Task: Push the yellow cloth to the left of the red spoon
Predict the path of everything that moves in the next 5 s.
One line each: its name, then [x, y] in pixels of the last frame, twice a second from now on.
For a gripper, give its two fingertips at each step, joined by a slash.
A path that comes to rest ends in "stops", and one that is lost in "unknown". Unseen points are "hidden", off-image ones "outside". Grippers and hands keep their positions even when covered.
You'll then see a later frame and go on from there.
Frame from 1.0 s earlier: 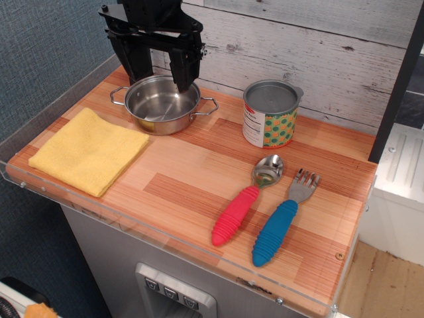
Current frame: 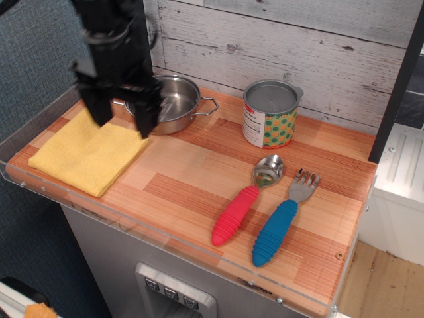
yellow cloth: [89, 152] [89, 152] [89, 152] [90, 152] [93, 154] [109, 161] [135, 170] [151, 177] [169, 185] [174, 189] [170, 195]
black robot gripper: [101, 125]/[144, 137] [85, 138]/[115, 147] [80, 146]/[87, 149] [84, 150]/[90, 152] [88, 156]/[95, 158] [105, 163]/[112, 165] [131, 170]/[138, 173] [147, 176]/[154, 179] [164, 184]/[172, 186] [170, 187]/[178, 190] [154, 191]/[174, 195]

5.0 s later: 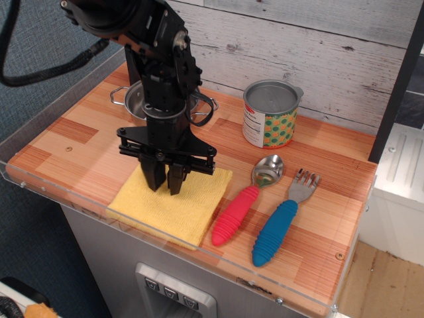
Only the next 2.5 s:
black robot gripper: [154, 191]/[174, 195] [144, 162]/[182, 170] [138, 129]/[187, 140] [122, 107]/[172, 116] [105, 85]/[156, 91] [70, 76]/[119, 78]

